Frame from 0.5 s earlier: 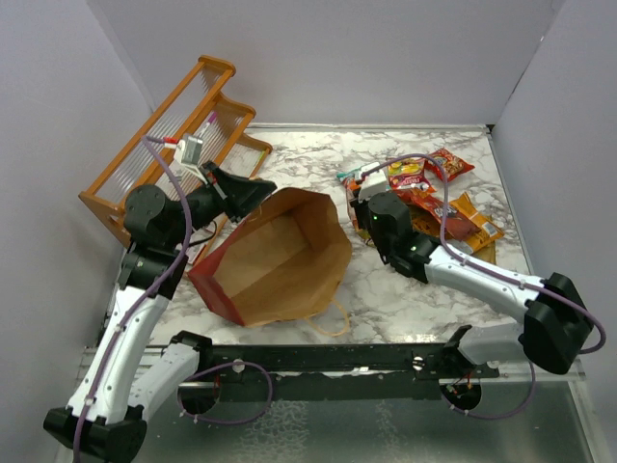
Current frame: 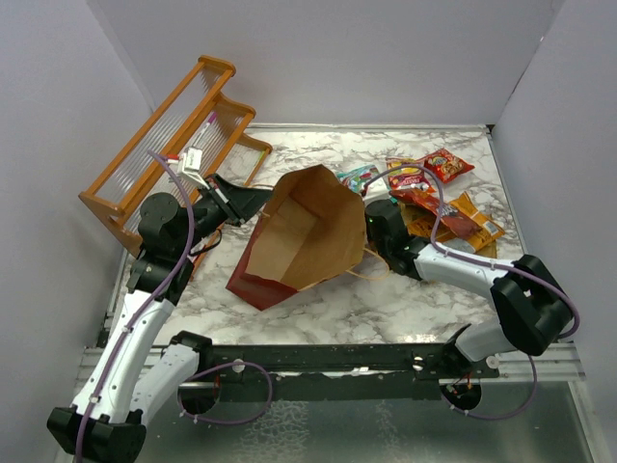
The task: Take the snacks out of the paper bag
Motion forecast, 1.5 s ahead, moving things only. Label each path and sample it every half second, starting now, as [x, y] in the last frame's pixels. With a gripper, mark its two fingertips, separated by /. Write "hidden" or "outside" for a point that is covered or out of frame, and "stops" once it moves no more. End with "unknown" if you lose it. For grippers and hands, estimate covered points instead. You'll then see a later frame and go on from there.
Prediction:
red and brown paper bag: [300, 237] [259, 237] [256, 237] [254, 236]
red and yellow candy packet: hidden [363, 239] [356, 241] [351, 243]
robot's left gripper: [270, 189]/[270, 189] [223, 201]/[226, 200] [171, 189]/[211, 178] [130, 163]/[180, 165]
robot's right gripper: [374, 216]/[377, 215] [345, 216]/[378, 204] [362, 200]/[398, 188] [446, 196]/[486, 170]

